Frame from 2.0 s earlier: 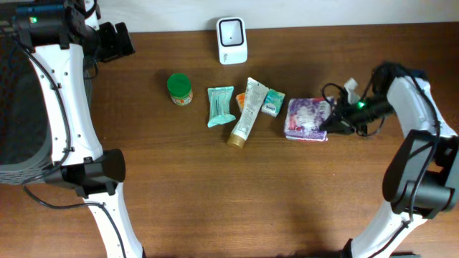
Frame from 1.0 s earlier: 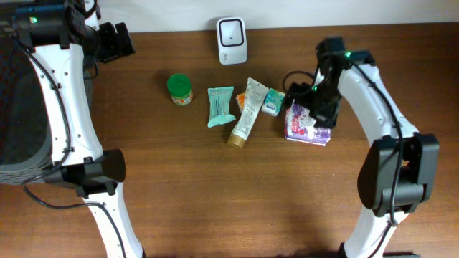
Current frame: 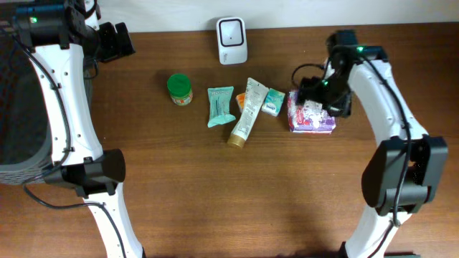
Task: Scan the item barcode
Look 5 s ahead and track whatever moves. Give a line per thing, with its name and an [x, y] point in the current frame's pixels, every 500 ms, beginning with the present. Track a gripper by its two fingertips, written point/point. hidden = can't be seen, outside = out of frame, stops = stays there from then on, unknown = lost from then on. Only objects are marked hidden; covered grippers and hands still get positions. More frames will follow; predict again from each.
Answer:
purple and red floral packet: [311, 112] [303, 113] [294, 115] [283, 118] [268, 124] [255, 128] [249, 121] [246, 106] [237, 99] [241, 96] [310, 95]
robot's right gripper: [299, 103]/[327, 113] [306, 116]/[321, 137] [322, 106]/[324, 108] [268, 119]/[279, 113] [290, 118]/[317, 124] [273, 131]/[285, 136] [264, 131]/[264, 131] [253, 97]/[253, 97] [244, 92]/[244, 92] [256, 97]/[256, 97] [324, 94]/[324, 94]

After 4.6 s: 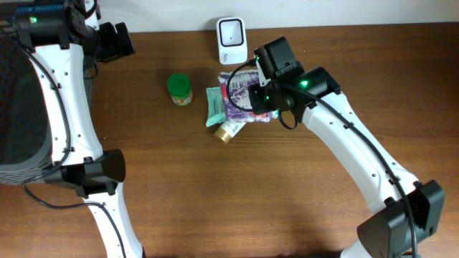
purple and red floral packet: [246, 96] [326, 95] [318, 115] [290, 121] [284, 123] [283, 108] [261, 38] [223, 25] [302, 47] [412, 81] [446, 109]
robot's right gripper: [259, 97]/[259, 97] [340, 92]/[340, 92] [322, 109]/[325, 108] [264, 94]/[299, 85] [300, 119]/[317, 122] [295, 126]/[295, 127] [266, 45]/[266, 45] [241, 38]/[242, 38] [279, 36]/[279, 37] [451, 99]/[451, 100] [439, 67]/[444, 91]

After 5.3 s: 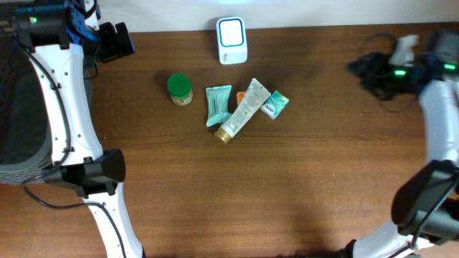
small teal tissue pack: [275, 105] [274, 105] [276, 106] [281, 108] [283, 110] [286, 113] [294, 117] [296, 119] [287, 116] [266, 108] [249, 110]
robot's right gripper: [346, 67]/[358, 80] [279, 100]/[294, 107] [285, 112]/[285, 112] [288, 110]/[292, 111] [277, 101]/[291, 104] [282, 105]/[296, 109] [306, 114]/[320, 119] [294, 118]/[305, 123] [292, 118]/[293, 118] [270, 106]/[270, 106] [252, 113]/[252, 113]

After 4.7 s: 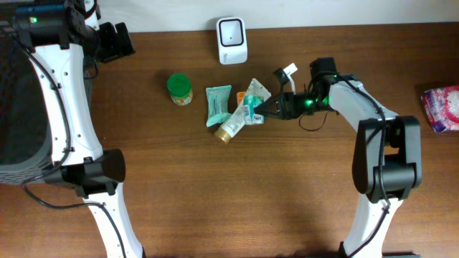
small teal tissue pack: [253, 110] [246, 110] [241, 110] [241, 110] [241, 110] [240, 108] [239, 77] [239, 46] [238, 23] hidden hidden
robot's right gripper: [256, 111]/[256, 111] [245, 117]/[245, 117] [244, 111]/[244, 111] [244, 111]/[244, 111] [244, 111]/[244, 111] [244, 112]/[244, 112] [276, 119]/[276, 119] [252, 21]/[252, 21] [238, 28]/[238, 28] [229, 15]/[229, 15] [243, 27]/[243, 27]

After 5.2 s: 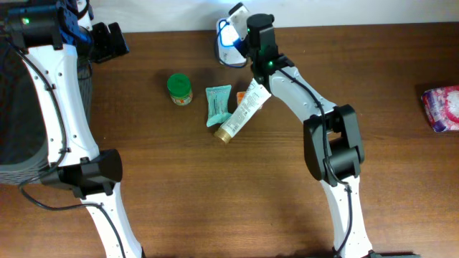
white tube with gold cap: [244, 110] [244, 110] [244, 110] [244, 110] [244, 110] [245, 114] [254, 111] [266, 102] [265, 116] [270, 119] [273, 119]
robot's right gripper: [246, 22]/[246, 22] [409, 73]/[409, 73] [418, 88]/[422, 90] [357, 63]/[378, 79] [239, 106]/[262, 110] [231, 113]/[250, 119] [252, 128]/[252, 128] [266, 106]/[266, 106] [266, 121]/[271, 127] [277, 110]/[290, 111] [267, 125]/[279, 122]

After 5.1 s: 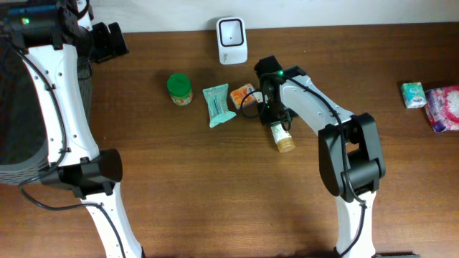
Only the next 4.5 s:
white tube with gold cap: [273, 119] [254, 53] [239, 34] [336, 59] [369, 76] [379, 89] [387, 100] stops
small orange pack: [243, 95] [243, 95] [243, 95] [243, 95] [243, 95] [243, 95] [243, 95] [243, 95] [242, 96] [233, 92]
robot's right gripper: [271, 124]/[278, 122] [254, 58]/[254, 58] [234, 38]/[234, 38] [342, 63]/[342, 63] [400, 88]/[400, 88] [398, 91]/[413, 94] [271, 77]/[284, 78] [245, 94]/[257, 107] [242, 101]/[246, 104] [236, 98]/[236, 98]

